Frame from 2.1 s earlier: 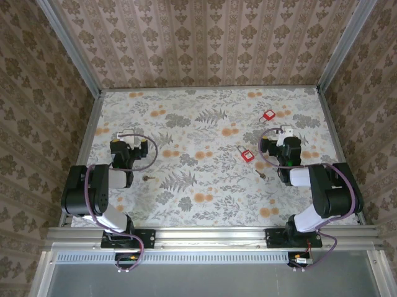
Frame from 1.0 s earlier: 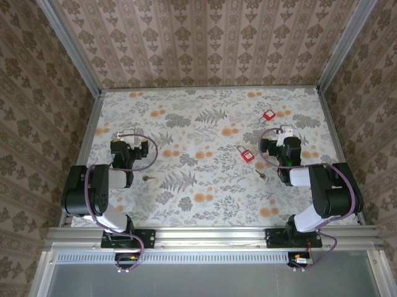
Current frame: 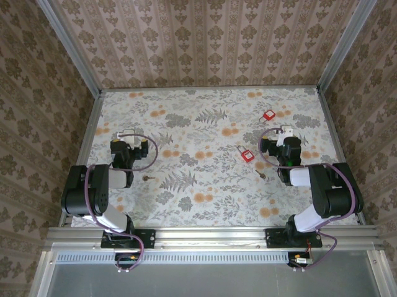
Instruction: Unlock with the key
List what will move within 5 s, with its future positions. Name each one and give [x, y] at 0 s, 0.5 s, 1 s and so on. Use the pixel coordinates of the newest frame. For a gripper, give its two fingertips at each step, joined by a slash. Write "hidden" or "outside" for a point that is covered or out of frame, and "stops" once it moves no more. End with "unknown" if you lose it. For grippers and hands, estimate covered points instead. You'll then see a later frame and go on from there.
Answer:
robot's left gripper: [121, 140]/[142, 140] [121, 140]/[142, 140] [121, 140]/[142, 140] [121, 140]/[142, 140] [120, 140]/[141, 140] [98, 126]/[117, 113] [120, 148]/[130, 136] [136, 146]/[147, 135] stops
robot's right gripper: [265, 137]/[286, 137] [265, 137]/[286, 137] [265, 137]/[286, 137] [265, 137]/[286, 137] [264, 137]/[285, 137] [281, 86]/[303, 96] [267, 110]/[285, 118] [264, 109]/[278, 118] [263, 113]/[275, 120] [264, 116]/[273, 120] [265, 116]/[272, 119]

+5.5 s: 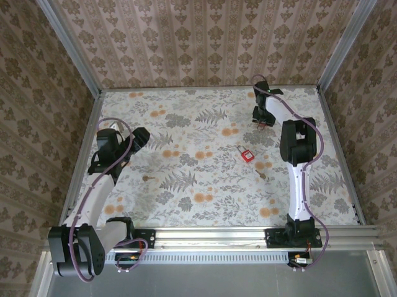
red padlock: [262, 124] [236, 141] [211, 160] [207, 157] stops
robot's left gripper: [134, 142]/[146, 132] [134, 145]/[145, 135] [134, 152]/[146, 141] [135, 154]/[147, 143] [135, 156]/[147, 146] [153, 153]/[164, 145] [183, 141]/[194, 138] [185, 151]/[198, 152] [192, 155]/[205, 158] [193, 154]/[208, 160] [194, 154]/[211, 160]
robot's right gripper: [259, 122]/[267, 124] [228, 144]/[237, 145] [205, 158]/[216, 158] [203, 160]/[218, 161] [178, 156]/[193, 157] [231, 154]/[243, 157] [260, 172]/[270, 176] [268, 175]/[272, 177] [266, 176]/[270, 178] stops

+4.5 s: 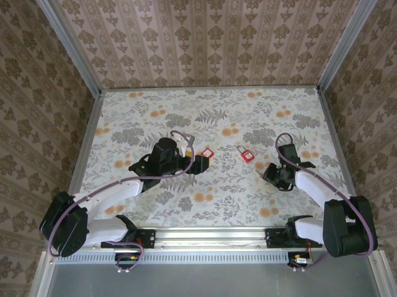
small metal key: [261, 174] [261, 174] [261, 174] [261, 172] [258, 165] hidden [224, 162] [221, 162] [220, 164] [218, 164] [217, 162]
robot's left gripper: [193, 154]/[208, 159] [194, 154]/[211, 160] [196, 151]/[212, 157] [195, 151]/[211, 156] [185, 152]/[199, 156] [207, 159]/[216, 171] [214, 164]/[220, 174] [218, 166]/[222, 172] [219, 168]/[220, 170] [219, 167]/[219, 168] [216, 166]/[216, 166]
robot's right gripper: [266, 177]/[269, 180] [267, 178]/[270, 180] [265, 179]/[267, 180] [265, 174]/[266, 175] [258, 162]/[258, 162] [238, 150]/[238, 150] [222, 160]/[222, 160] [219, 161]/[220, 161] [221, 162]/[221, 162] [221, 163]/[224, 163] [240, 149]/[251, 148]

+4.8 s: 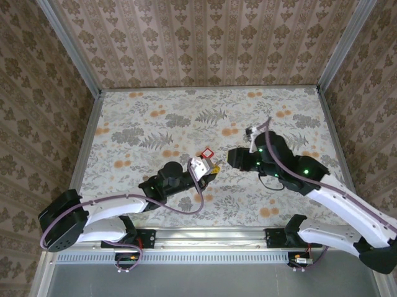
small metal key: [217, 164] [216, 160] [215, 164] [216, 165] [218, 164] [220, 163] [223, 161] [228, 157] [238, 159] [243, 161] [243, 162]
robot's left gripper: [218, 168]/[218, 169] [217, 166]/[217, 167] [216, 174]/[216, 174] [216, 175]/[216, 175] [218, 176]/[218, 176] [216, 167]/[219, 176] [201, 151]/[211, 166] [185, 135]/[199, 142] [194, 143]/[204, 148] [203, 148]/[212, 155] [201, 151]/[209, 158]
robot's right gripper: [228, 155]/[235, 155] [232, 159]/[244, 153] [219, 168]/[224, 161] [217, 166]/[219, 162] [217, 165]/[218, 163] [219, 162]/[219, 162] [224, 155]/[225, 155] [230, 152]/[230, 152] [239, 154]/[239, 154] [245, 158]/[245, 158] [245, 159]/[245, 159]

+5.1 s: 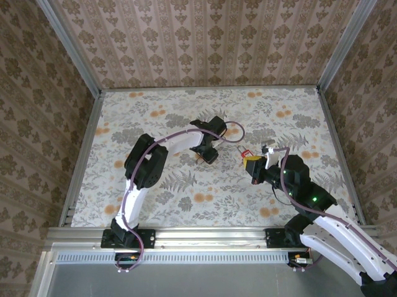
red padlock: [205, 156] [203, 162] [200, 168] [200, 170] [200, 170] [199, 170] [199, 170] hidden [207, 166] [210, 167] [212, 167]
small metal key: [243, 162] [244, 162] [244, 163] [245, 163] [245, 164] [246, 164] [245, 163] [242, 160] [238, 159] [230, 159] [227, 160]
robot's left gripper: [201, 152]/[209, 159] [202, 155]/[207, 160] [199, 165]/[204, 171] [196, 169]/[203, 175] [196, 168]/[203, 175] [197, 169]/[203, 174] [197, 166]/[202, 171] [199, 165]/[204, 171] [203, 163]/[208, 170] [208, 164]/[213, 171] [209, 165]/[214, 172]
robot's right gripper: [245, 159]/[245, 159] [245, 159]/[245, 159] [246, 160]/[246, 160] [246, 160]/[246, 160] [247, 160]/[247, 160] [247, 161]/[247, 161] [247, 161]/[247, 161] [244, 156]/[245, 156] [240, 154]/[240, 154] [232, 156]/[232, 155] [227, 155]/[227, 155]

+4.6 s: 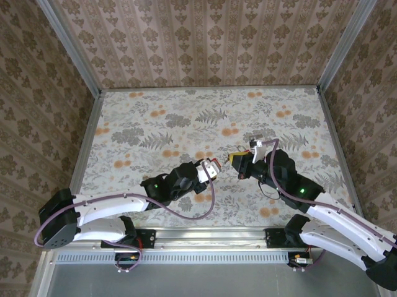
small metal key: [228, 160] [226, 160] [224, 161] [223, 161] [222, 161] [221, 160] [217, 159] [215, 158] stops
robot's right gripper: [231, 155]/[231, 155] [227, 155]/[227, 155] [226, 157]/[226, 157] [225, 158]/[226, 157] [224, 158]/[225, 158] [223, 157]/[223, 157] [220, 158]/[220, 158] [216, 158]/[216, 158] [216, 158]/[216, 157] [215, 158]/[217, 158] [217, 162]/[223, 160]

